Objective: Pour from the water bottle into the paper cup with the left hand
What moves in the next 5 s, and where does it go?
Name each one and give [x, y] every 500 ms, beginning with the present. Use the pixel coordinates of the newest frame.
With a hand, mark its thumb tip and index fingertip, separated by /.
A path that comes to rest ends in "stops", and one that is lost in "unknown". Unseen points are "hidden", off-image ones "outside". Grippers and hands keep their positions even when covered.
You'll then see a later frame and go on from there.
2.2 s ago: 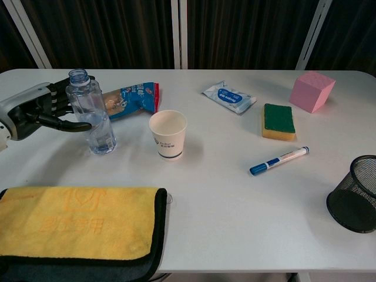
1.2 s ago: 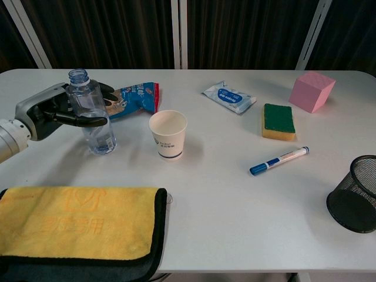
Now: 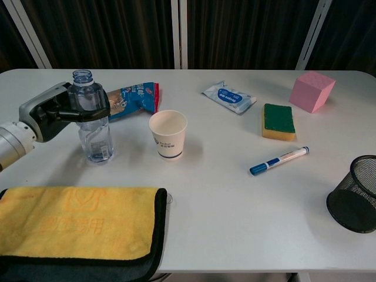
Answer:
clear plastic water bottle: [92, 118] [84, 110] [78, 105] [79, 103] [92, 100] [109, 97] [119, 99] [123, 99] [123, 99] [123, 97] [123, 96]
left five-fingered robot hand: [109, 112]/[106, 98] [102, 102]/[98, 88] [99, 100]/[95, 84] [105, 106]/[100, 82] [119, 112]/[117, 79] [131, 113]/[136, 80] [135, 116]/[145, 81] [135, 118]/[149, 82] [132, 118]/[149, 84] [132, 116]/[149, 82] [135, 115]/[150, 80]

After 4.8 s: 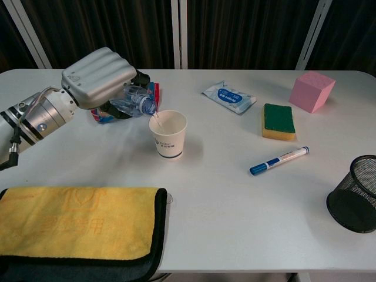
clear plastic water bottle: [122, 96] [125, 95] [98, 73] [40, 68] [48, 87] [52, 92] [55, 99] [53, 106] [54, 108] stops
left five-fingered robot hand: [132, 116]/[149, 81] [140, 113]/[151, 78] [126, 83]/[117, 43] [66, 61]/[56, 48] [72, 79]/[62, 67] [72, 80]/[62, 70] [73, 86]/[64, 77] [70, 87]/[65, 72] [75, 93]/[66, 64] [73, 99]/[52, 48] [51, 83]/[23, 26]

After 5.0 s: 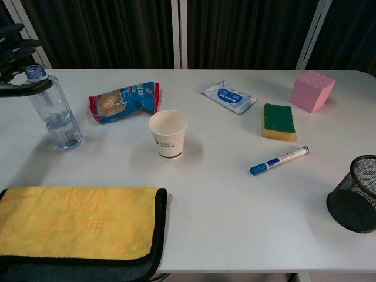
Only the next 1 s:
robot's left hand: [43, 59] outside outside

